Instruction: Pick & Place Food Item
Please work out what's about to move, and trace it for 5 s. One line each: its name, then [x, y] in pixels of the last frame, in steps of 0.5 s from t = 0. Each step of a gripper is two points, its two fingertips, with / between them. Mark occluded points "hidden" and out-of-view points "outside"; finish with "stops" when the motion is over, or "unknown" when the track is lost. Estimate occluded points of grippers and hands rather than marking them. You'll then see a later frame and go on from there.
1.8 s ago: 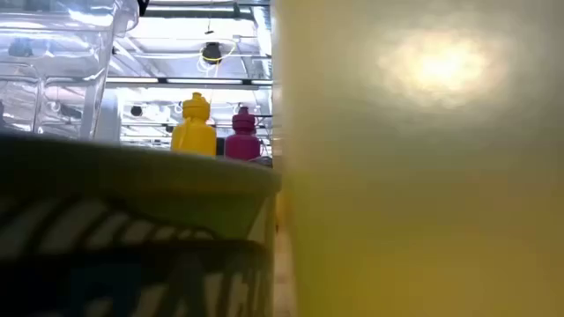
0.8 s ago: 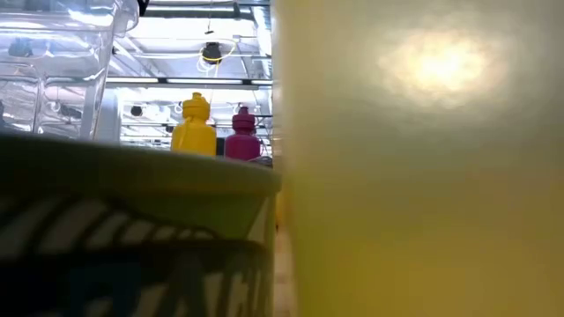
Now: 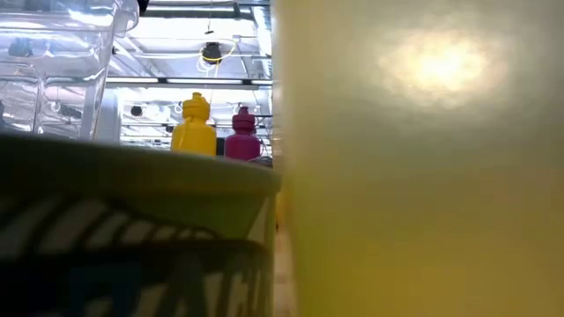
robot's left gripper: outside outside outside [202, 4]/[200, 0] [198, 46]/[190, 28] [182, 65]/[169, 50] [188, 69]/[173, 51] [190, 67]/[174, 48] stops
robot's right gripper: outside outside outside [418, 41]/[418, 41] [391, 108]/[384, 116] [377, 106]/[362, 114] [321, 124]/[304, 124] [287, 134]/[275, 128] [282, 134]/[268, 129] [279, 172]/[263, 163] [275, 175]/[263, 169]

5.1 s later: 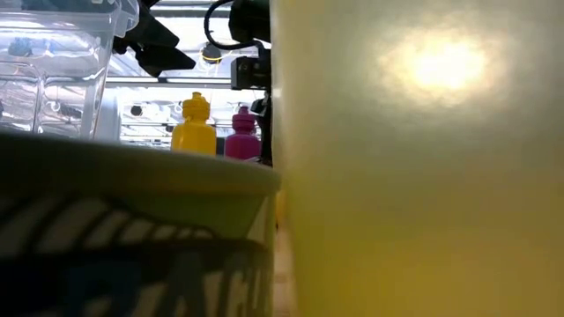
dark red wrapped food item: [268, 174] [243, 117] [218, 59] [197, 12] hidden hidden hidden hidden hidden hidden [143, 5]
robot's left gripper: [193, 65]/[176, 44] [193, 64]/[176, 44] [203, 36]/[186, 15] outside outside outside outside outside outside outside outside
robot's right gripper: [274, 175]/[264, 169] [282, 156]/[272, 153] [244, 35]/[242, 43] outside outside outside outside outside outside outside outside

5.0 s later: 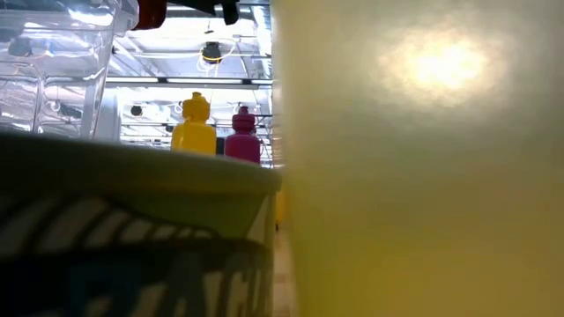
dark red wrapped food item: [143, 5] [145, 4] [146, 2] [145, 3] [145, 3] [138, 6] [130, 9] [122, 12] hidden hidden hidden
clear plastic container: [55, 88] [55, 88] [55, 88] [55, 88] [55, 88] [55, 88] [55, 88] [55, 88] [53, 87] [62, 95] [67, 98]
robot's left gripper: outside outside outside outside outside outside [166, 11]/outside [146, 7]/outside outside outside outside

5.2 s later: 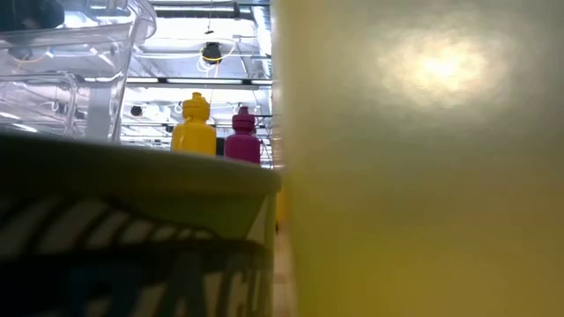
robot's left gripper: outside outside outside [194, 20]/outside [192, 35]/[173, 12] [191, 38]/[172, 15] [191, 36]/[172, 13] [192, 36]/[173, 13] [192, 36]/[173, 13] [192, 33]/[172, 9] [197, 7]/outside
robot's right gripper: outside outside [318, 62]/[322, 76] [336, 61]/[321, 83] [397, 130]/[393, 137] [420, 159]/[413, 157] [411, 175]/[407, 172] [412, 177]/[410, 175] [400, 141]/[397, 142] [295, 26]/[297, 40] outside

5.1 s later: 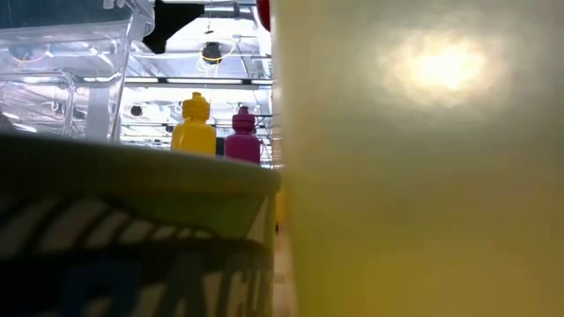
round red food item: [282, 9] [276, 11] [262, 16] [256, 13] [253, 13] [249, 8] [207, 2] hidden hidden hidden hidden
clear plastic container: [64, 96] [64, 96] [64, 96] [64, 96] [64, 96] [64, 96] [64, 96] [55, 93] [44, 89] [35, 86] [35, 86]
robot's left gripper: [204, 2]/outside [250, 16]/outside [266, 29]/outside [266, 31]/[258, 1] [265, 27]/[260, 6] [261, 21]/[255, 0] [218, 12]/outside outside [39, 15]/outside outside outside
robot's right gripper: outside outside outside/[265, 11] outside/[259, 0] outside/[259, 2] outside/[266, 12] [333, 53]/[327, 80] [342, 54]/[334, 79] [341, 56]/[335, 81] stops

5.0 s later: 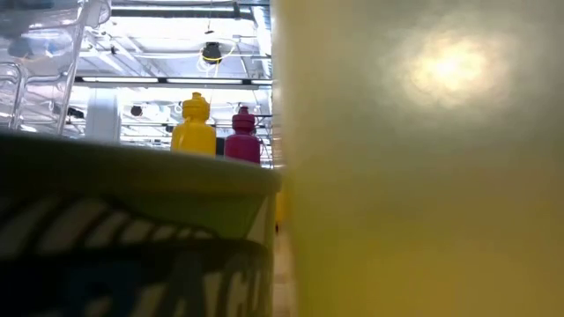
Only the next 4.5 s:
clear plastic container: [35, 86] [44, 94] [47, 95] stops
robot's left gripper: outside outside outside outside [203, 33]/[176, 8] [211, 33]/[188, 14] [212, 31]/[190, 12] [212, 31]/[191, 11] [212, 31]/[191, 11] [214, 26]/[192, 6]
robot's right gripper: [340, 60]/[334, 84] [347, 65]/[339, 87] [369, 79]/[356, 98] [464, 135]/[430, 139] [493, 147]/[444, 145] [516, 179]/[452, 172] [505, 201]/[453, 192] [467, 187]/[445, 183] [471, 175]/[449, 171] [377, 73]/[367, 77]

